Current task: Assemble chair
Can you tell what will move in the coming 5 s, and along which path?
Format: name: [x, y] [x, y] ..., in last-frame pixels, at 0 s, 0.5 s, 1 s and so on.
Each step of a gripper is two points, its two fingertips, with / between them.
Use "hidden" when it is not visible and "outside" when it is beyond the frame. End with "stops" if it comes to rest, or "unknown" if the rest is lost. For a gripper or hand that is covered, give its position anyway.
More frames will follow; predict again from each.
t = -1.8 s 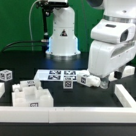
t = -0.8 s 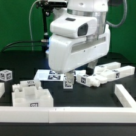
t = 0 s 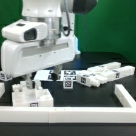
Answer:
white chair seat: [33, 99] [33, 99] [33, 99] [33, 99] [42, 99] [77, 100] [94, 101] [103, 101] [109, 102] stops
gripper: [33, 88]/[52, 81] [14, 91]/[37, 84] outside/[23, 87] [8, 106]/[32, 99] [15, 105]/[25, 102] [52, 106]/[53, 106] [69, 106]/[70, 106] [88, 106]/[89, 106] [84, 107]/[94, 106] [78, 89]/[103, 88] [78, 84]/[104, 82]

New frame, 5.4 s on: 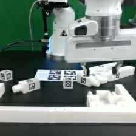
white threaded chair leg: [88, 80] [88, 80] [88, 80] [88, 80] [87, 80] [87, 80] [87, 79] [87, 77] [87, 77] [86, 79] [84, 83]
gripper: [89, 75]/[112, 74] [90, 77]/[111, 74] [90, 78]/[109, 74] [84, 79]/[100, 74] [83, 80]/[98, 76] [85, 82]/[93, 79] [87, 80]/[93, 78] [91, 78]/[96, 75] [94, 77]/[92, 73] [95, 79]/[89, 76] [91, 80]/[84, 77]

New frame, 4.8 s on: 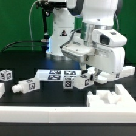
white threaded chair leg: [85, 81] [82, 86] stops
gripper: [92, 80]/[86, 77] [89, 85]/[82, 81] [89, 84]/[81, 80] [92, 74]/[81, 66] [84, 77]/[82, 70] [75, 79]/[88, 74] [66, 78]/[87, 76] [66, 77]/[88, 78] [71, 78]/[89, 83] [66, 78]/[83, 82] [63, 80]/[80, 85]

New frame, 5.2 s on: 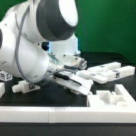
white threaded chair leg: [82, 86] [82, 86] [81, 84] [85, 76] [92, 68] [103, 67] [119, 70] [127, 73] [127, 78] [127, 84] [126, 88]
white cube nut: [68, 83] hidden [71, 82] stops
gripper: [65, 83]/[81, 89] [69, 84]/[85, 90] [74, 84]/[80, 87] [79, 67]/[88, 69] [86, 65]/[96, 65] [93, 63]/[104, 62] [121, 60]/[134, 60] [122, 62]/[134, 62] [122, 69]/[134, 68] [123, 74]/[134, 74] [122, 78]/[133, 77]

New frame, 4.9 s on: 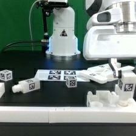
white threaded chair leg: [126, 88] [126, 90] [126, 91] [125, 92] [125, 92] [124, 92] [123, 92] [124, 92] [125, 93] stops
gripper: [122, 77]/[133, 77] [122, 81]/[133, 80] [120, 82]/[131, 81] [120, 81]/[132, 82] [113, 83]/outside [110, 81]/outside [117, 82]/[129, 83] [119, 81]/[129, 84] [122, 82]/[128, 85] [117, 82]/outside [114, 82]/outside

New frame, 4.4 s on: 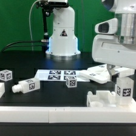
gripper: [117, 82]/outside [114, 82]/outside [118, 82]/outside [122, 82]/[134, 83] [125, 82]/[132, 85] [118, 81]/outside [116, 83]/outside [122, 84]/outside [122, 84]/[132, 86] [123, 83]/[129, 86] [117, 84]/outside

